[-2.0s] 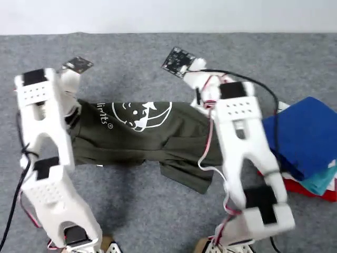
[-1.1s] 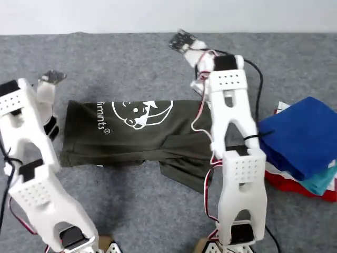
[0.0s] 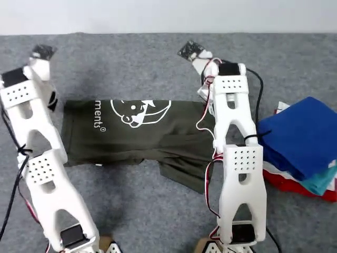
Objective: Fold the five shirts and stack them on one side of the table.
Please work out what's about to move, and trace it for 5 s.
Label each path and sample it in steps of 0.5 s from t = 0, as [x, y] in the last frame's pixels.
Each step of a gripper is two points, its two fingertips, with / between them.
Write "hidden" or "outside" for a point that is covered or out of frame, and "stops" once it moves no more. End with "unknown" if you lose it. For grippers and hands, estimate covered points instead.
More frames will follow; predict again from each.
left gripper: [57, 105]/[52, 113] [66, 112]/[61, 120] [82, 145]/[77, 151] [54, 149]/[49, 159] [40, 155]/[35, 166] [39, 156]/[34, 167] [39, 156]/[34, 167] [36, 149]/[32, 160] [78, 119]/[73, 128] [78, 111]/[73, 119] [90, 110]/[84, 117]
right gripper: [209, 108]/[215, 106] [190, 108]/[196, 105] [192, 128]/[199, 125] [170, 171]/[177, 168] [162, 183]/[171, 179] [165, 189]/[173, 185] [170, 197]/[177, 194] [162, 167]/[170, 163] [199, 128]/[205, 125] [201, 121]/[207, 119] [215, 117]/[222, 115]

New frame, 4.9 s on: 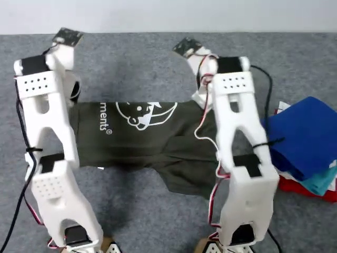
left gripper: [77, 104]/[72, 112] [139, 133]/[130, 138] [189, 179]/[176, 178] [199, 197]/[192, 196] [193, 173]/[188, 173] [185, 142]/[181, 143] [181, 125]/[174, 126] [182, 141]/[173, 141] [159, 149]/[150, 148] [154, 145]/[146, 144] [126, 123]/[118, 127]
right gripper: [203, 115]/[209, 113] [266, 121]/[273, 120] [311, 153]/[318, 155] [313, 166]/[320, 169] [311, 168]/[318, 170] [311, 168]/[318, 170] [311, 168]/[318, 171] [311, 169]/[318, 172] [308, 170]/[315, 173] [307, 173]/[314, 175] [306, 174]/[313, 177]

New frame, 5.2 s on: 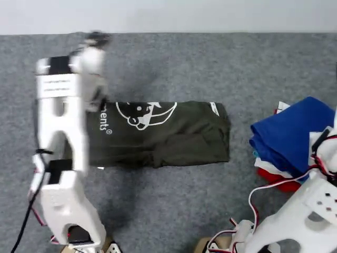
dark olive printed T-shirt: [147, 134] [147, 134] [143, 134] [124, 134] [128, 134] [148, 134] [155, 135] [158, 136] [160, 136] [161, 136] [163, 137]
left gripper: [105, 111]/[97, 119] [94, 130]/[77, 133] [79, 137]/[68, 139] [54, 132]/[50, 134] [77, 118]/[72, 120] [143, 125]/[138, 126] [159, 124]/[153, 125] [161, 120]/[153, 122] [171, 136]/[163, 137] [181, 152]/[174, 151] [178, 151]/[171, 151]

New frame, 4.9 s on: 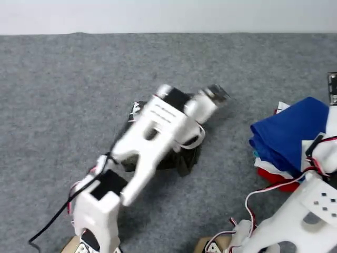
dark olive printed T-shirt: [163, 137] [163, 137] [170, 148] [170, 149] [170, 149] [169, 149] [167, 148] [163, 147] stops
left gripper: [185, 157]/[177, 157] [151, 129]/[144, 131] [171, 156]/[164, 155] [153, 135]/[147, 136] [134, 120]/[128, 123] [123, 118]/[117, 121] [127, 121]/[122, 123] [127, 119]/[121, 121] [146, 122]/[139, 124] [178, 152]/[171, 151] [188, 159]/[181, 157]
right gripper: [300, 176]/[307, 179] [300, 176]/[307, 179] [300, 176]/[307, 179] [300, 176]/[307, 179] [298, 176]/[305, 178] [294, 175]/[301, 178] [292, 176]/[299, 179] [290, 176]/[296, 179] [283, 174]/[290, 176] stops

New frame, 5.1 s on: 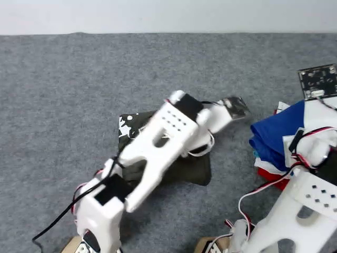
left gripper: [190, 160]/[183, 159] [168, 152]/[162, 151] [194, 174]/[187, 172] [169, 164]/[162, 163] [132, 144]/[126, 147] [94, 137]/[89, 141] [70, 139]/[66, 144] [65, 141]/[61, 146] [78, 144]/[73, 149] [111, 152]/[105, 156] [137, 173]/[131, 172]
right gripper: [284, 172]/[291, 174] [282, 173]/[289, 176] [282, 173]/[289, 176] [269, 167]/[276, 168] [237, 150]/[244, 150] [200, 149]/[207, 148] [186, 167]/[193, 164] [178, 180]/[185, 177] [175, 175]/[181, 172] [191, 153]/[198, 150] [231, 142]/[237, 141]

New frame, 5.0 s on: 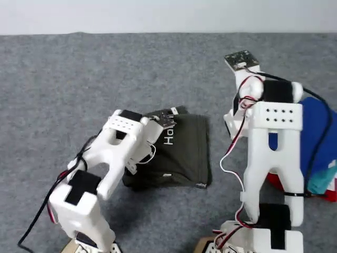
left gripper: [137, 173]/[131, 172] [137, 170]/[131, 170] [94, 151]/[88, 156] [65, 153]/[60, 158] [66, 153]/[61, 158] [67, 154]/[62, 160] [68, 155]/[63, 160] [71, 153]/[65, 158] [97, 144]/[91, 149] [124, 138]/[118, 141] [125, 140]/[118, 141]
right gripper: [231, 142]/[237, 141] [232, 138]/[239, 137] [203, 133]/[210, 131] [194, 126]/[205, 124] [183, 131]/[191, 128] [185, 127]/[190, 124] [181, 121]/[186, 119] [185, 121]/[190, 119] [196, 117]/[202, 115] [209, 119]/[216, 117] [215, 120]/[222, 118]

